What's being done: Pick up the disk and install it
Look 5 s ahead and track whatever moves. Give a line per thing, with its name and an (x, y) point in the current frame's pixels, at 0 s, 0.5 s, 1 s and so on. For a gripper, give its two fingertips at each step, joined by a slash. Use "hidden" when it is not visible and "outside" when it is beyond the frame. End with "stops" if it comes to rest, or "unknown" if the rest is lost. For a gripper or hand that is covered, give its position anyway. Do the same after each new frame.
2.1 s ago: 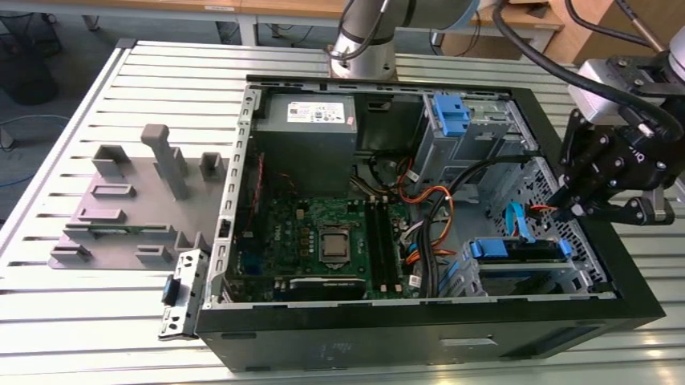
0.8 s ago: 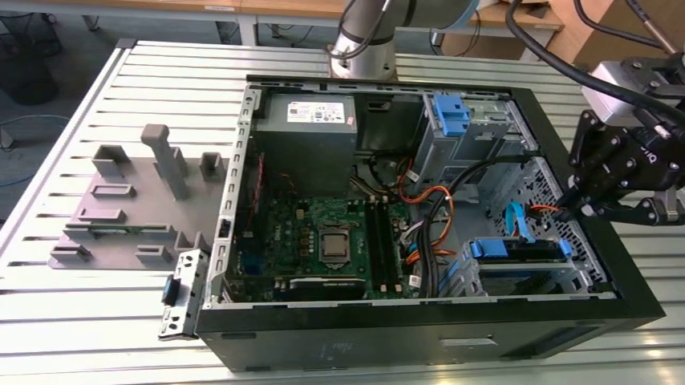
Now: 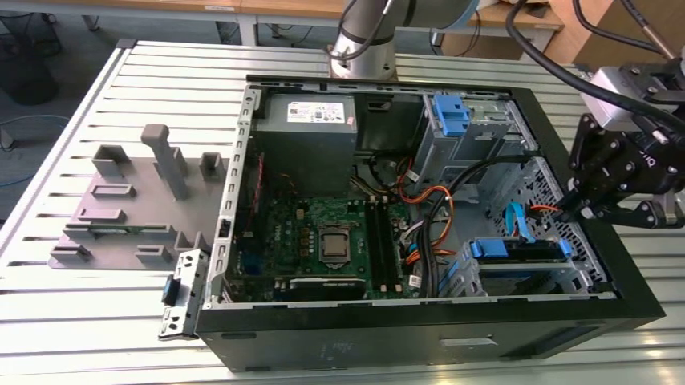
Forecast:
gripper: (575, 203)/(581, 214) (574, 206)/(580, 217) (569, 209)/(575, 220) (562, 212)/(568, 223) (559, 213)/(565, 225) (558, 214)/(564, 225) (558, 215)/(564, 227) (558, 215)/(564, 227) (558, 216)/(563, 226) (559, 218)/(562, 223) (561, 222)/(563, 227)

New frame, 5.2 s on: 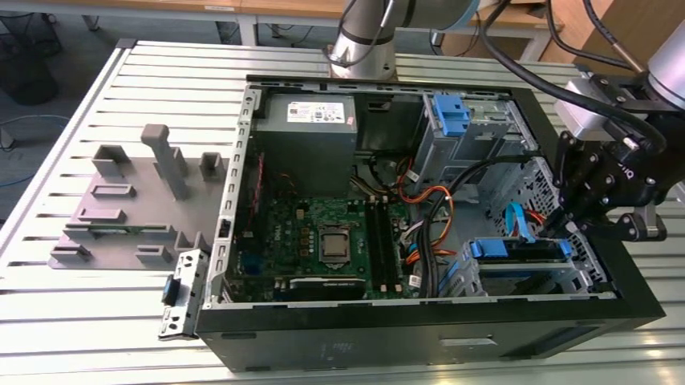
gripper: (563, 226)/(566, 231) (562, 227)/(565, 232) (560, 231)/(563, 236) (559, 234)/(563, 239) (558, 235)/(561, 240) (557, 236)/(561, 241) stops

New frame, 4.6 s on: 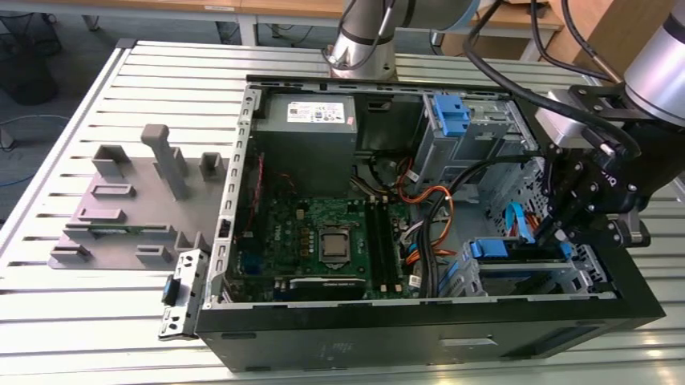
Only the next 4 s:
gripper: (554, 236)/(556, 241) (553, 237)/(556, 242) (551, 239)/(554, 244) (551, 239)/(554, 244) (549, 237)/(555, 247) (550, 236)/(556, 246) (555, 230)/(561, 241) (561, 223)/(568, 234) (564, 219)/(571, 230)

